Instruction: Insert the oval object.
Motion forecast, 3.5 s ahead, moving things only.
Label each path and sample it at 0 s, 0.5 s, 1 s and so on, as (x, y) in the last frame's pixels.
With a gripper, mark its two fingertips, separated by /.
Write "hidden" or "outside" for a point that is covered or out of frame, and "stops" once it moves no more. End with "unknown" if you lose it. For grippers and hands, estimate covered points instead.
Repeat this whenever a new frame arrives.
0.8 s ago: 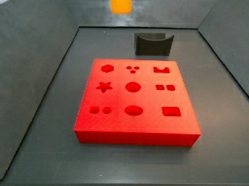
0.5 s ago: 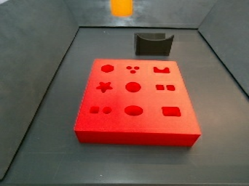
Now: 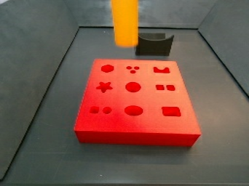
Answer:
orange oval peg: (125, 16) (130, 41) (134, 66) (137, 79) (139, 87) (140, 95) (141, 103) (141, 108)
robot gripper: outside outside (122, 66)/(149, 62) (125, 74)/(151, 71) (128, 84)/(153, 81) (129, 93)/(152, 91) (131, 103)/(152, 100) (131, 108)/(152, 106)

